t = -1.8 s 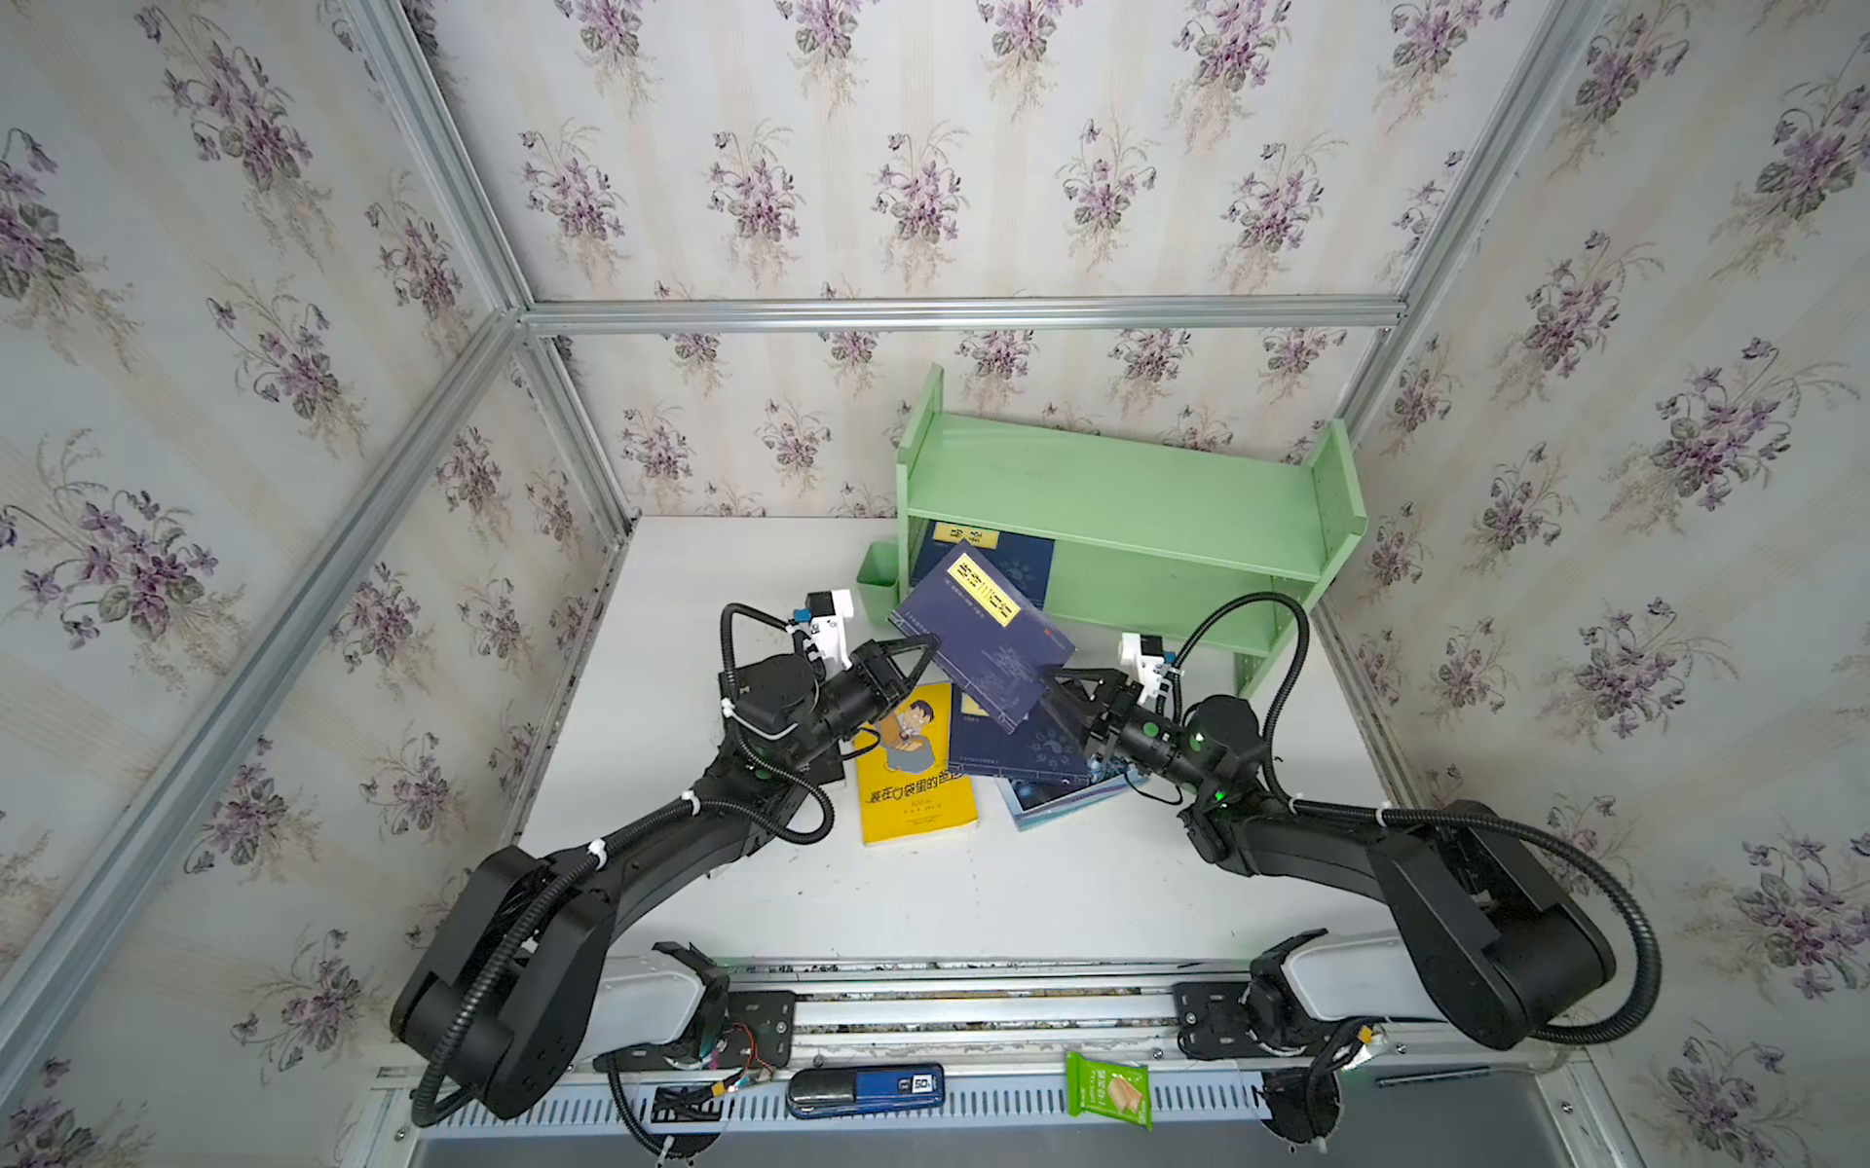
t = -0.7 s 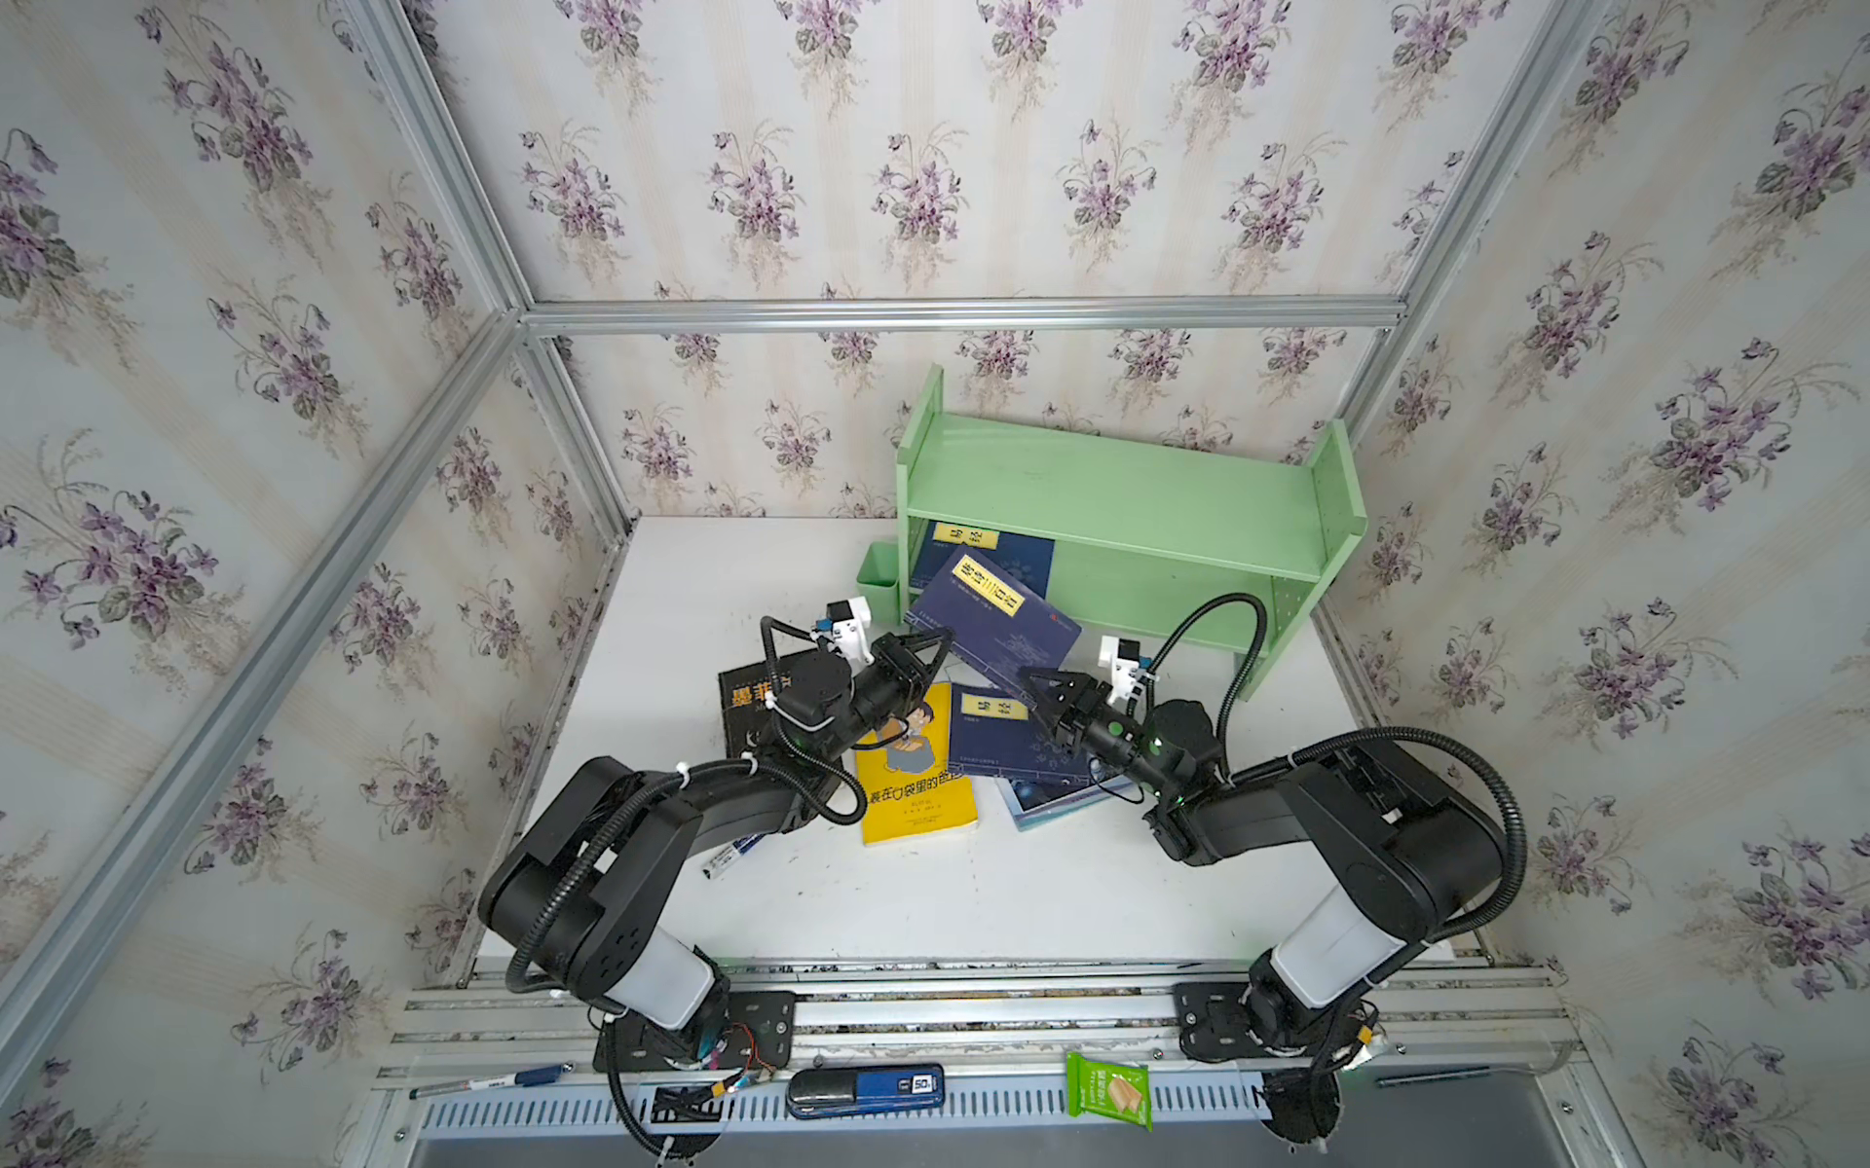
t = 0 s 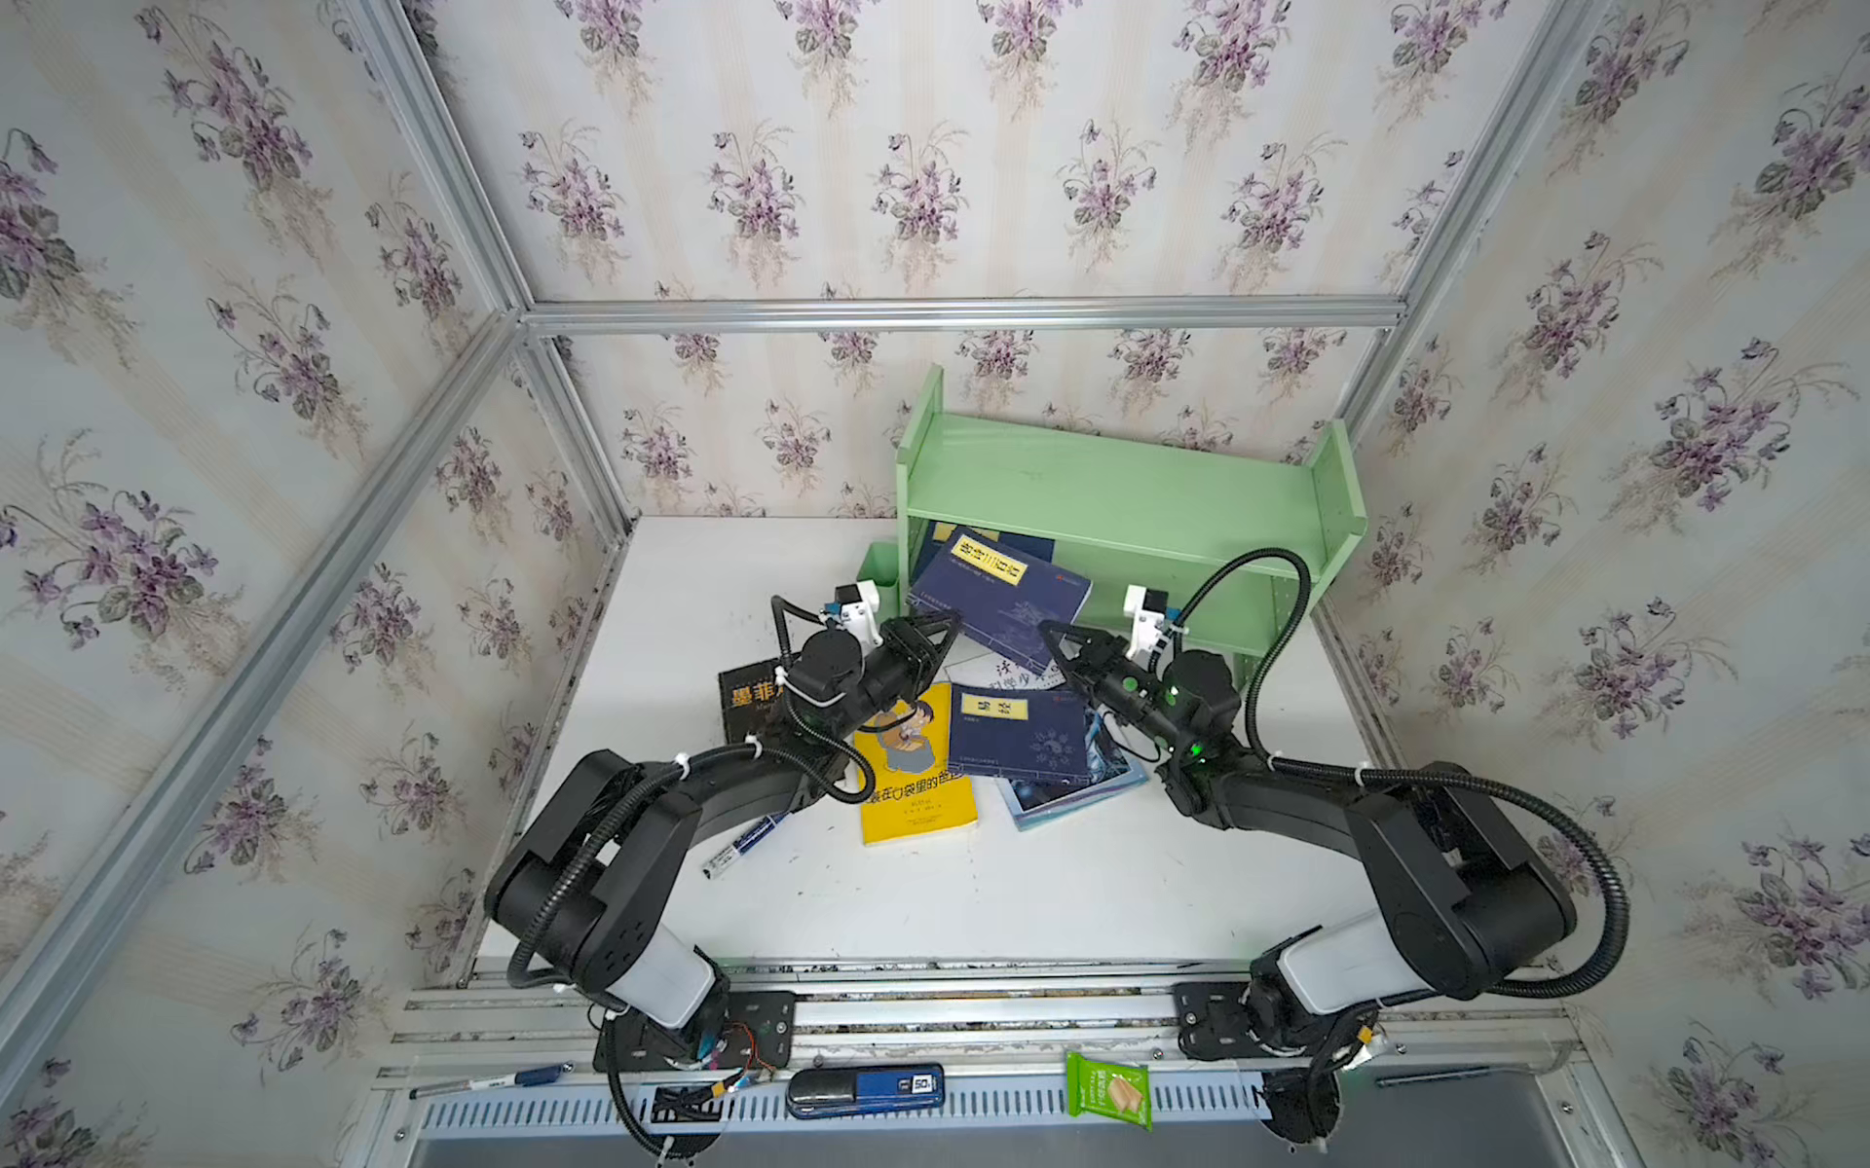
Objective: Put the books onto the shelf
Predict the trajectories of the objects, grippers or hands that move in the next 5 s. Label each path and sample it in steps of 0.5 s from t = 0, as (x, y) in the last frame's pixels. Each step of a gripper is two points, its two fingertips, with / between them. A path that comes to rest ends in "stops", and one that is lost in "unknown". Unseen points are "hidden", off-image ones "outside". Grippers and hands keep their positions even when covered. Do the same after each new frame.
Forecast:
navy book with long yellow label: (996, 599) (1007, 602) (1013, 580) (1008, 578) (1003, 573) (995, 568) stops
robot's left gripper: (959, 624)/(962, 616) (971, 611)/(972, 609) (950, 619)/(956, 600) (955, 604)/(964, 582) (961, 583)/(962, 579) (954, 576)/(956, 572) (956, 572)/(957, 568) (943, 588)/(953, 552) (874, 644)/(901, 597) (844, 657)/(879, 615) (848, 665)/(883, 623)
robot's right gripper: (1041, 625)/(1042, 629) (1042, 622)/(1043, 626) (1055, 600)/(1055, 604) (1053, 594)/(1053, 597) (1049, 586)/(1049, 593) (1043, 587)/(1043, 600) (1040, 591)/(1040, 599) (1041, 588)/(1042, 592) stops

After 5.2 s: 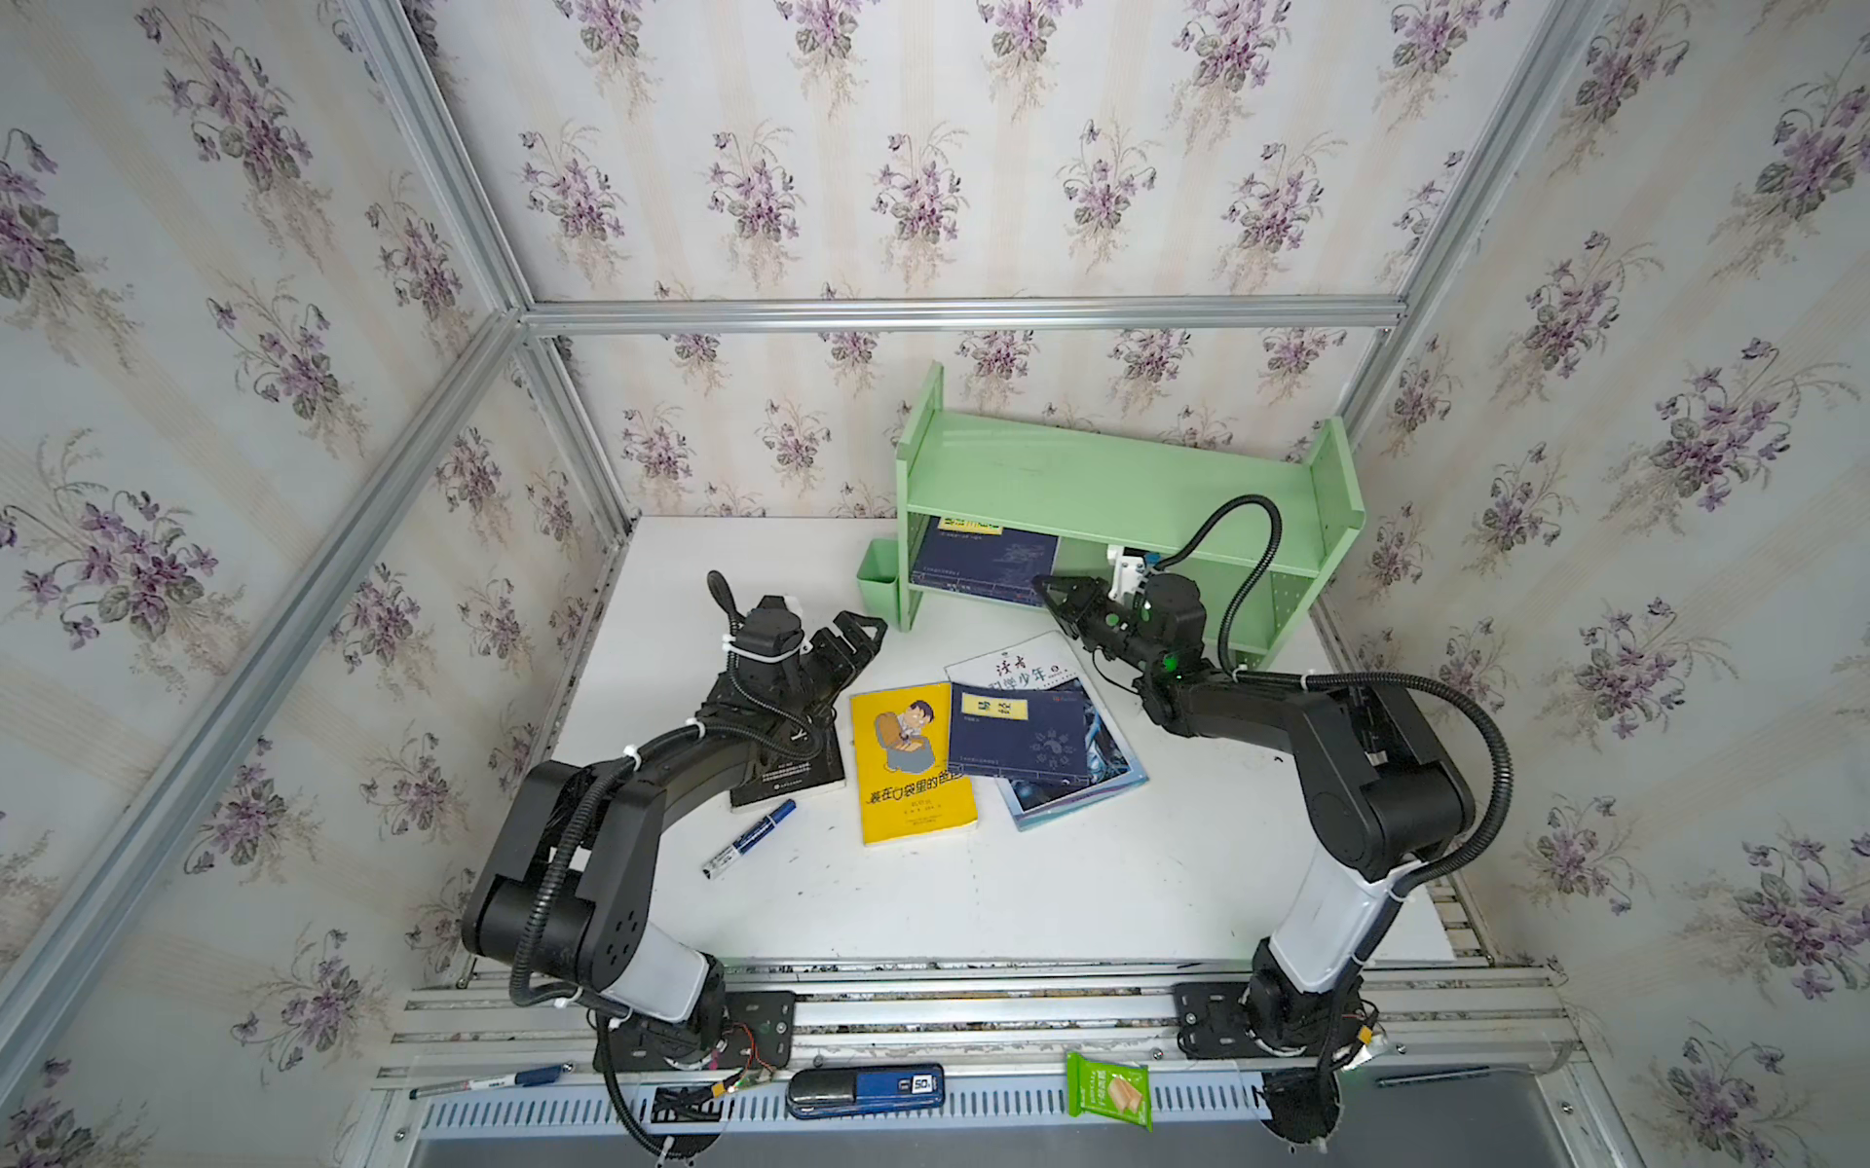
robot's left gripper: (849, 667)/(885, 625) (852, 670)/(886, 628) (857, 668)/(890, 626) (870, 654)/(900, 611) (901, 612)/(925, 567) stops

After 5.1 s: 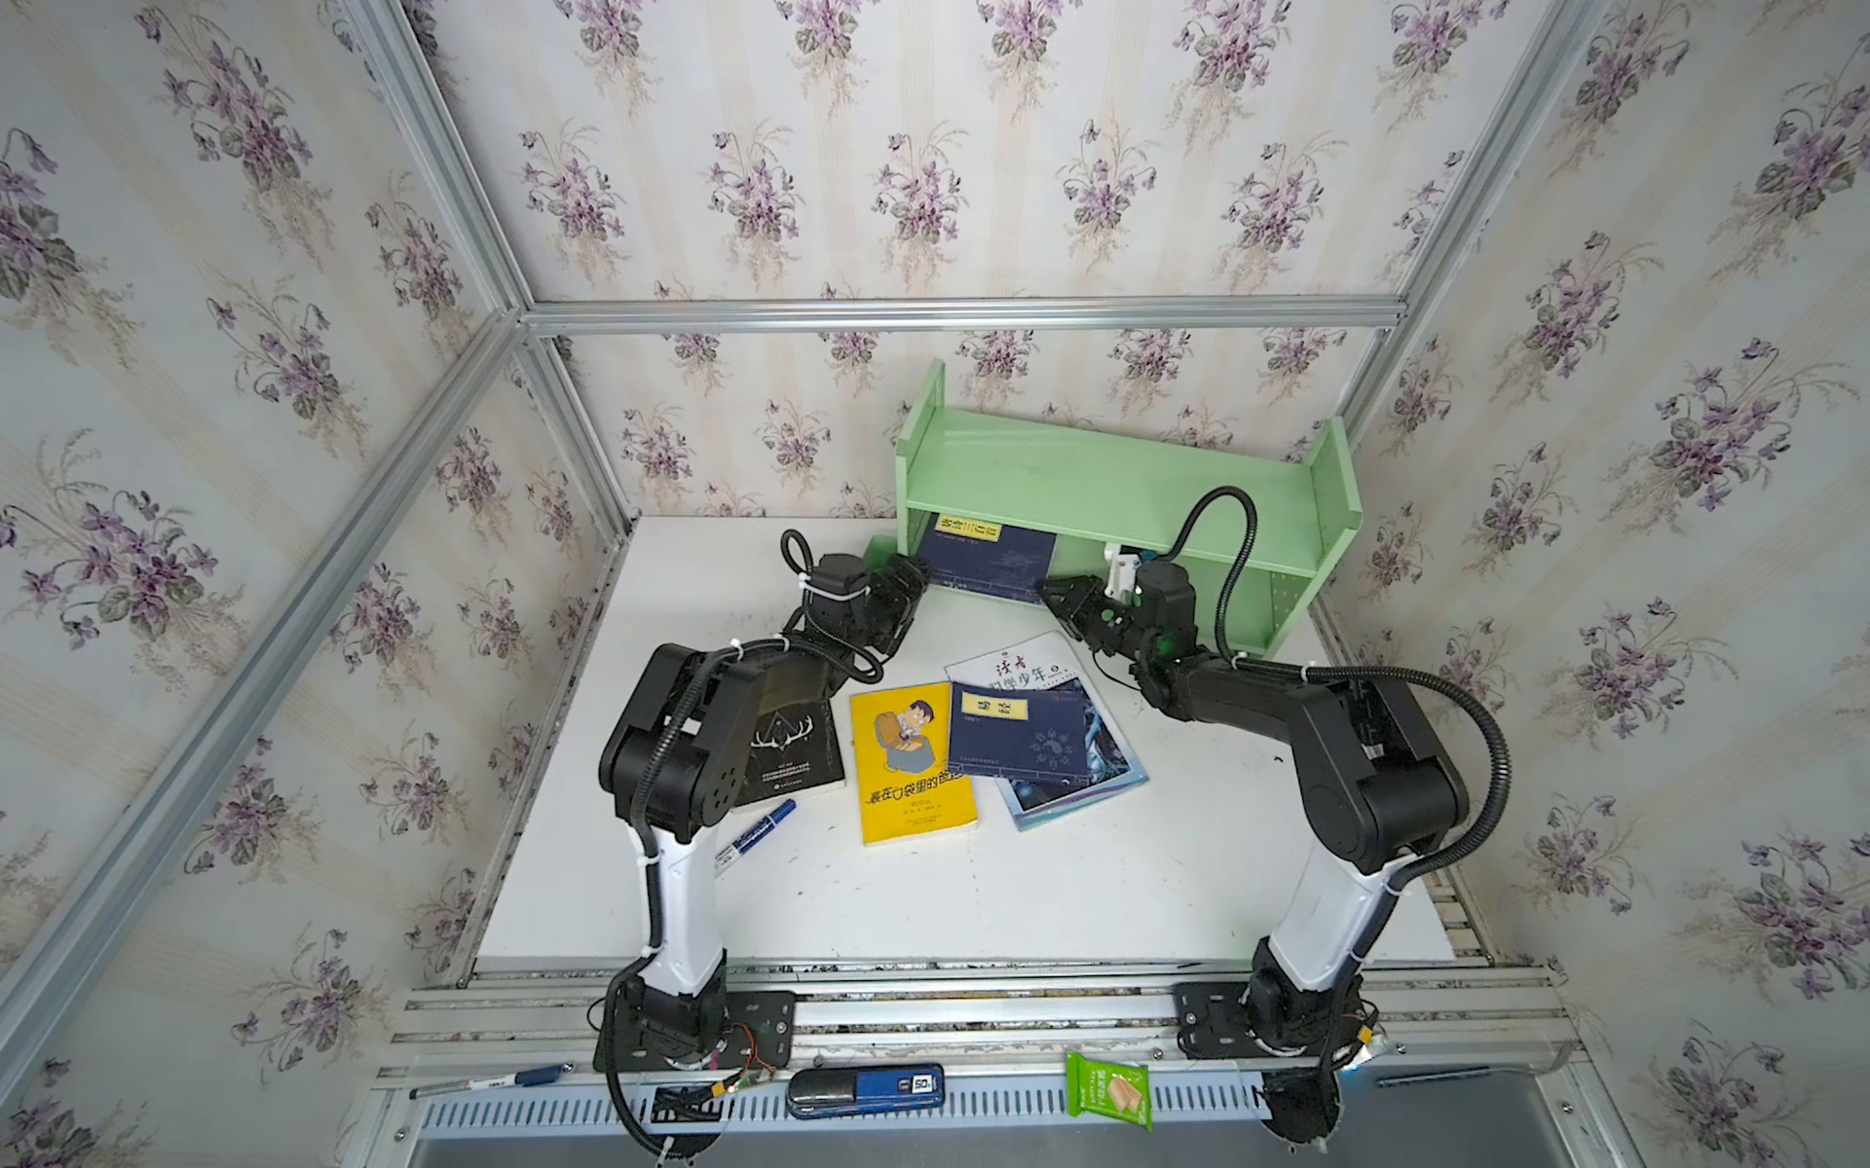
navy book with short yellow label: (1020, 733) (1020, 733) (1020, 733) (1020, 733) (1020, 733) (1020, 733) (1020, 730) (1016, 707) (1010, 683) (995, 655) (989, 642)
robot's left gripper: (910, 614)/(933, 566) (910, 613)/(933, 565) (911, 610)/(934, 562) (919, 588)/(940, 545) (923, 653)/(950, 618) (928, 729)/(974, 702) (955, 728)/(993, 711) (970, 718)/(977, 715) (962, 672)/(966, 670) (949, 651)/(952, 648) (924, 627)/(937, 616)
robot's right gripper: (1037, 583)/(1043, 590) (1040, 581)/(1045, 588) (1042, 582)/(1047, 589) (1041, 572)/(1056, 587) (1061, 612)/(1078, 627) (1078, 702)/(1102, 720) (1059, 736)/(1081, 749) (1053, 734)/(1073, 745) (1048, 687)/(1079, 706) (1032, 693)/(1037, 706) (1041, 669)/(1041, 672)

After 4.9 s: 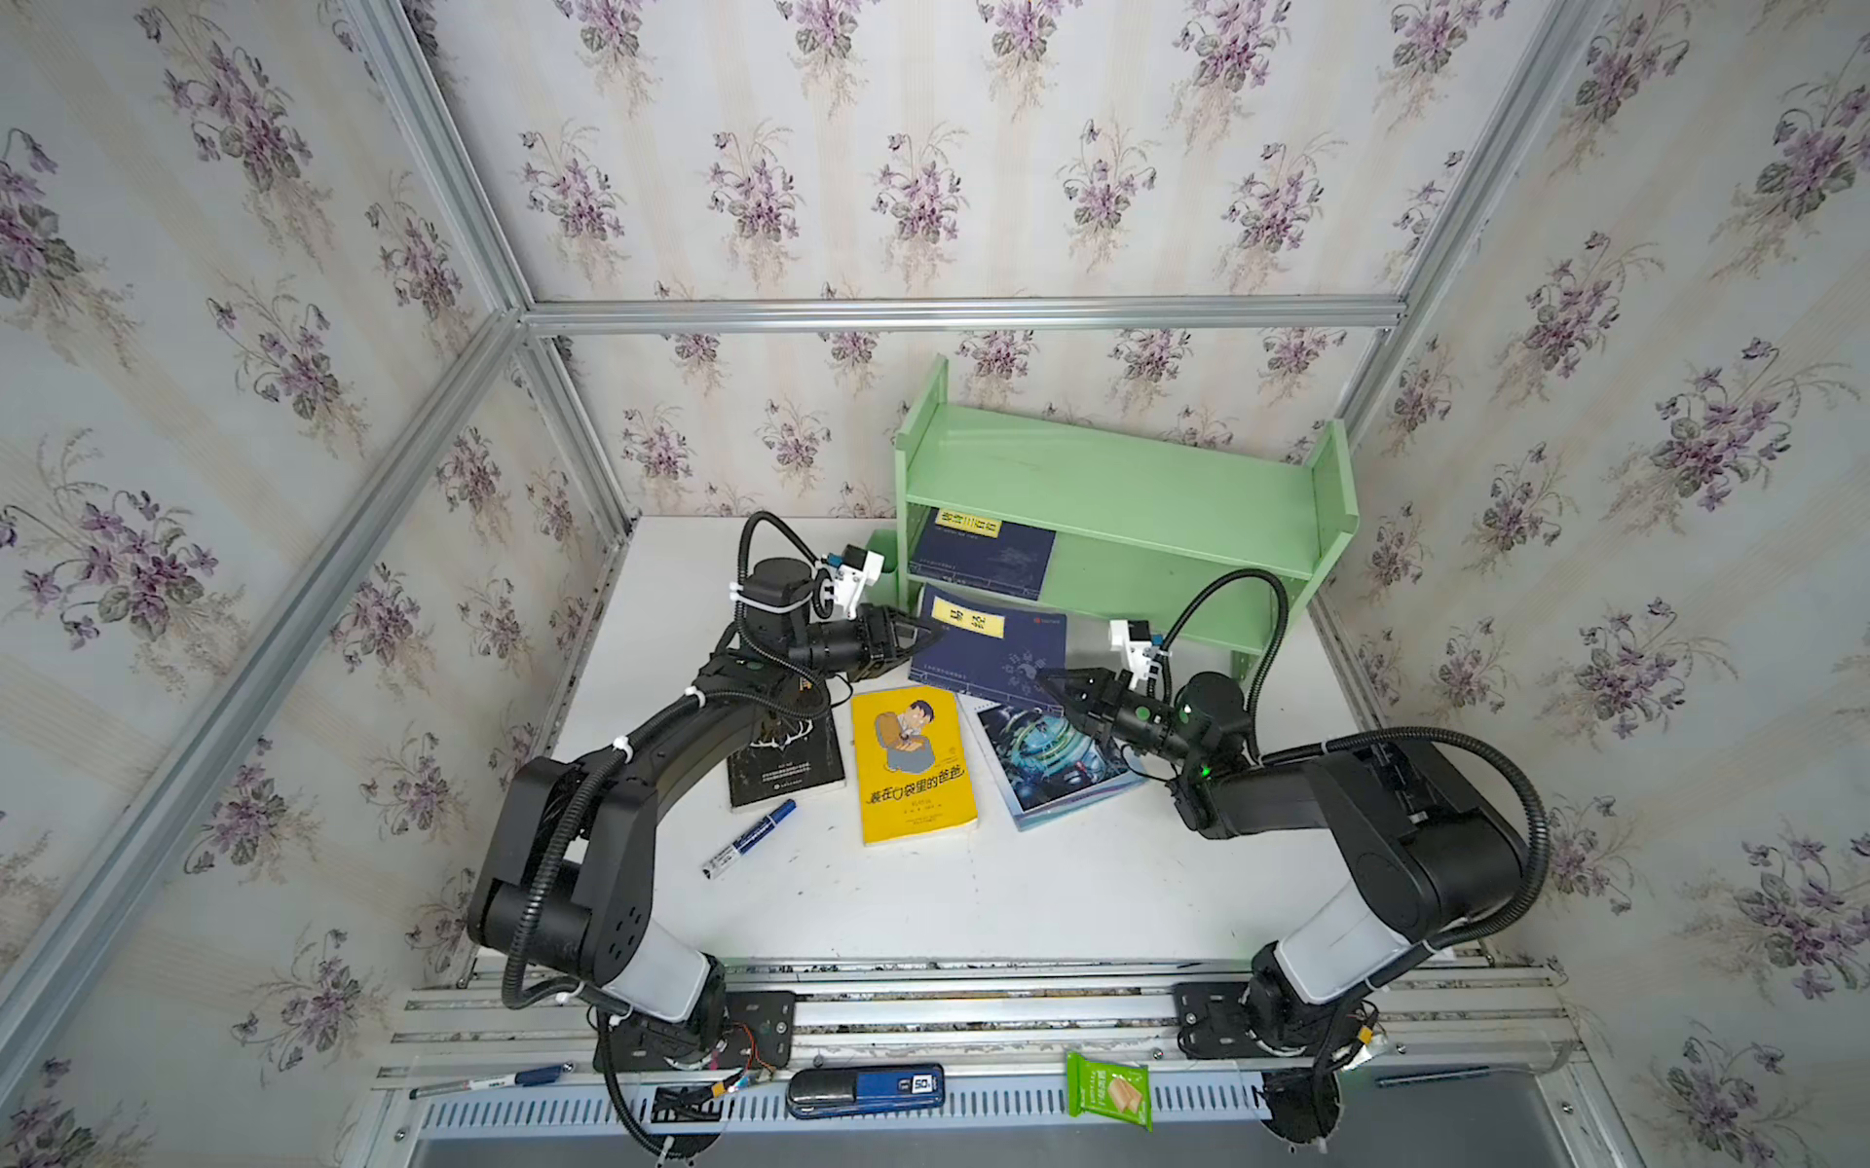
navy book with short yellow label: (988, 648) (996, 617) (1005, 585) (1005, 569) (999, 562) (991, 552) stops
robot's left gripper: (932, 638)/(941, 630) (900, 618)/(921, 598) (880, 635)/(910, 609) (878, 637)/(910, 609) (885, 622)/(918, 591) (892, 614)/(925, 578) (904, 599)/(934, 559) stops
robot's right gripper: (1037, 677)/(1037, 680) (1047, 643)/(1047, 647) (1053, 604)/(1053, 608) (1047, 587)/(1048, 591) (1044, 576)/(1046, 581) (1034, 565)/(1036, 569) (1033, 564)/(1036, 568) stops

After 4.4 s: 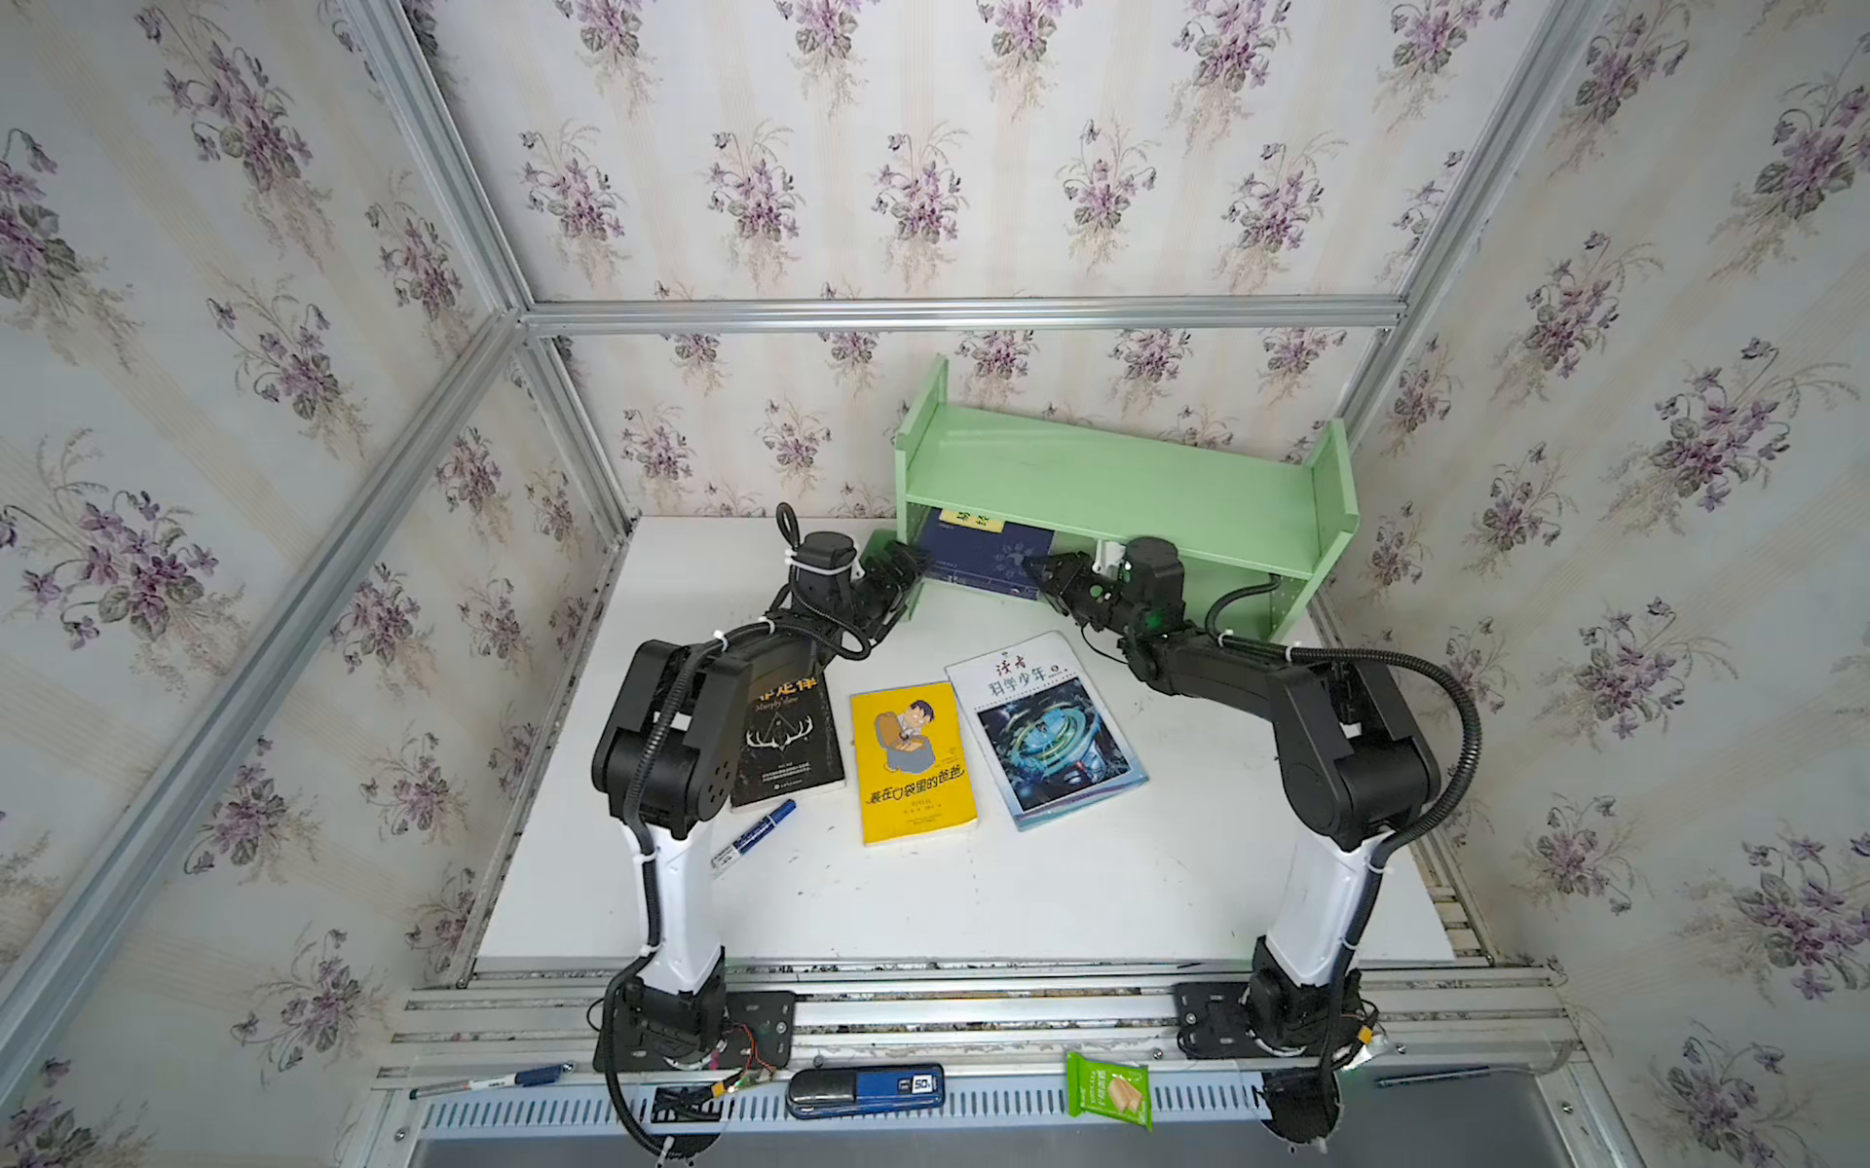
green shelf: (1122, 529) (1122, 529) (1122, 529) (1122, 529) (1122, 529) (1125, 538) (1137, 566) stops
robot's left gripper: (907, 603)/(934, 557) (907, 602)/(935, 556) (908, 601)/(935, 555) (908, 601)/(935, 555) (910, 600)/(936, 554) (905, 610)/(933, 569) (892, 676)/(931, 645) (890, 691)/(930, 661) (893, 690)/(934, 659) (882, 711)/(924, 679) (912, 764)/(962, 739)
robot's right gripper: (1023, 561)/(1026, 566) (1021, 552)/(1034, 566) (1033, 558)/(1047, 571) (1041, 564)/(1050, 572) (1039, 561)/(1049, 570) (1047, 586)/(1068, 602) (1074, 655)/(1103, 670) (1060, 657)/(1086, 673) (1045, 671)/(1064, 696) (1056, 731)/(1080, 752) (1094, 752)/(1136, 763)

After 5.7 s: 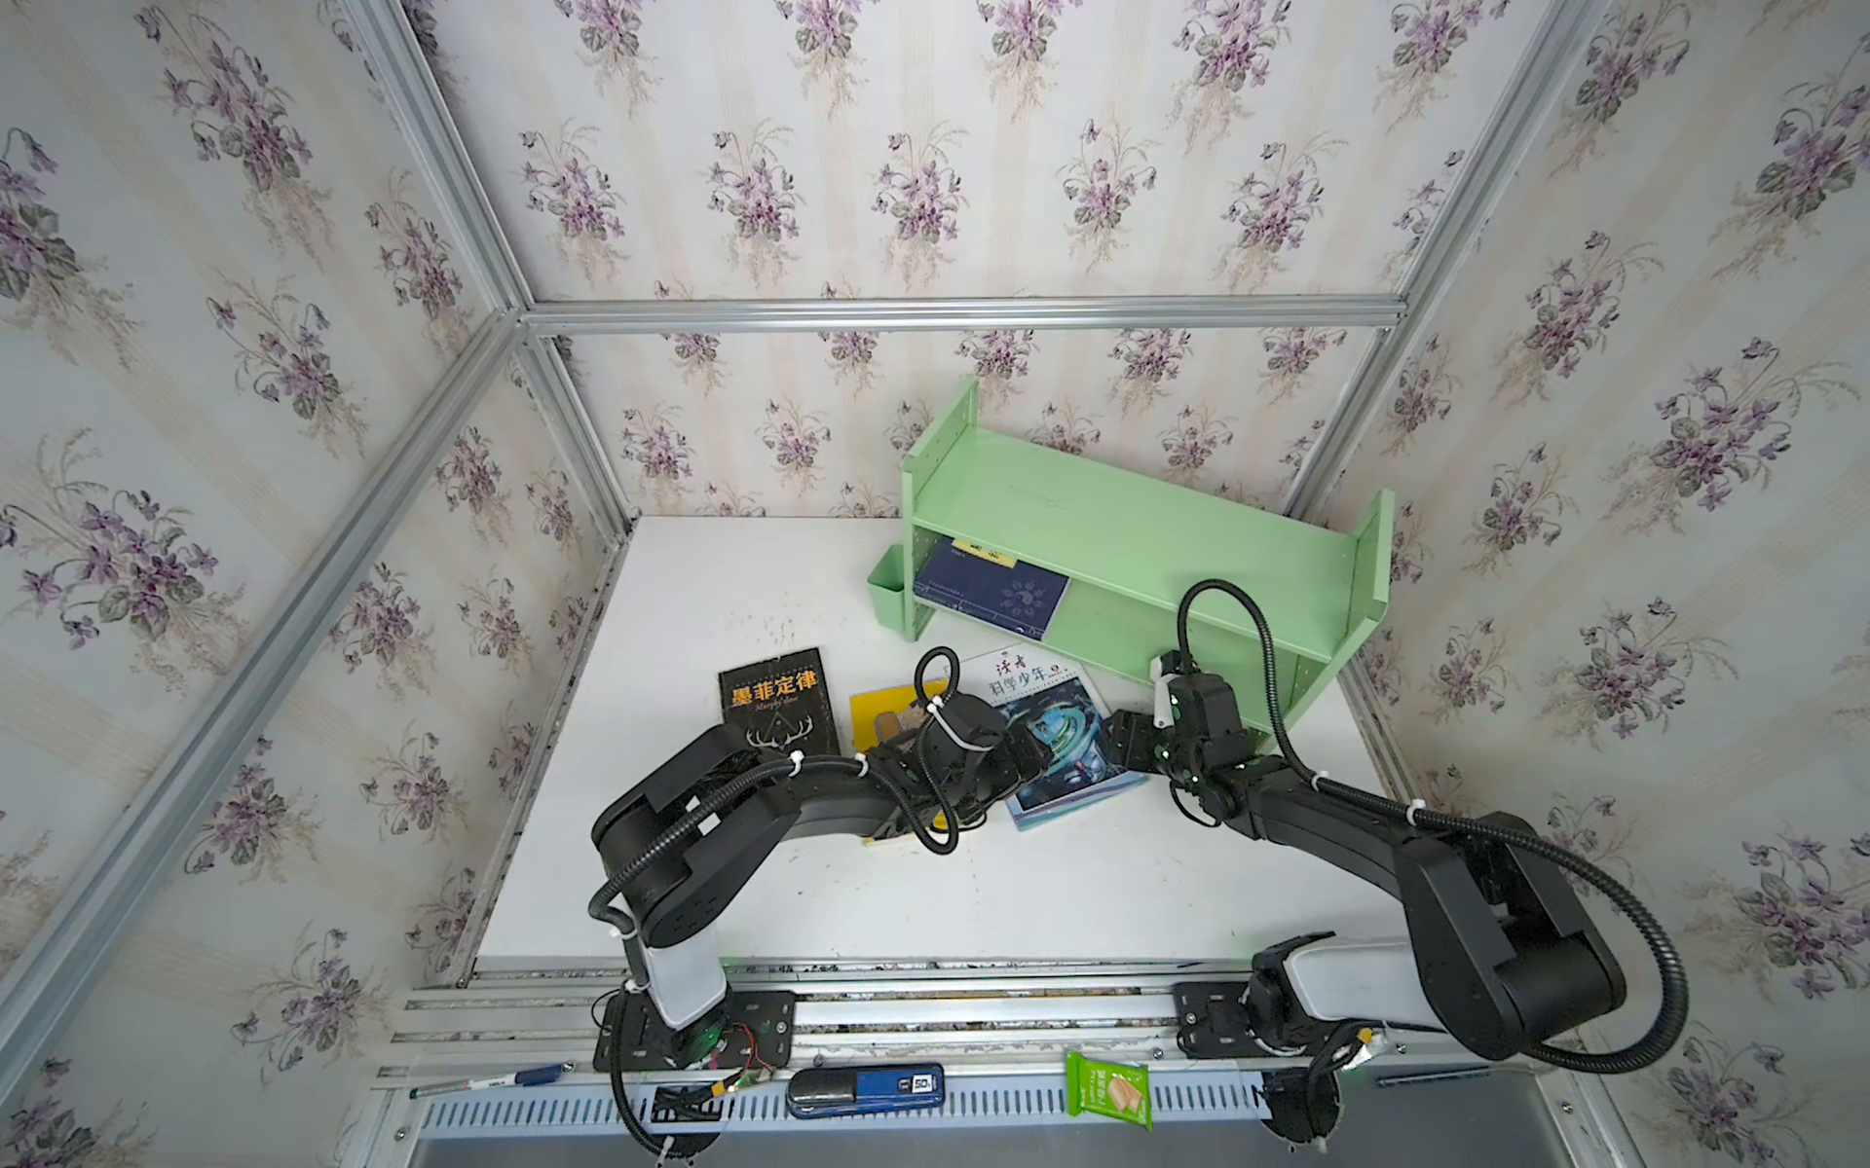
white book with blue galaxy cover: (1046, 730) (1051, 728) (1052, 727) (1052, 727) (1052, 727) (1049, 727) (1046, 727) (1040, 725) (1016, 714) (1012, 708) (983, 700)
robot's left gripper: (1000, 791)/(1050, 756) (1005, 787)/(1053, 749) (1004, 788)/(1047, 751) (1004, 784)/(1039, 751) (1002, 785)/(1039, 750) (1002, 786)/(1039, 751) (994, 790)/(1034, 756) (986, 790)/(1031, 756) (990, 787)/(1025, 761) (999, 767)/(1006, 762) (975, 748)/(978, 747)
robot's right gripper: (1104, 725)/(1150, 732) (1100, 678)/(1140, 687) (1084, 686)/(1119, 695) (1060, 697)/(1093, 703) (1070, 689)/(1114, 699) (1072, 722)/(1116, 738) (1094, 727)/(1141, 749) (1089, 725)/(1136, 747) (1057, 733)/(1098, 751) (1056, 739)/(1097, 758) (1083, 705)/(1132, 726)

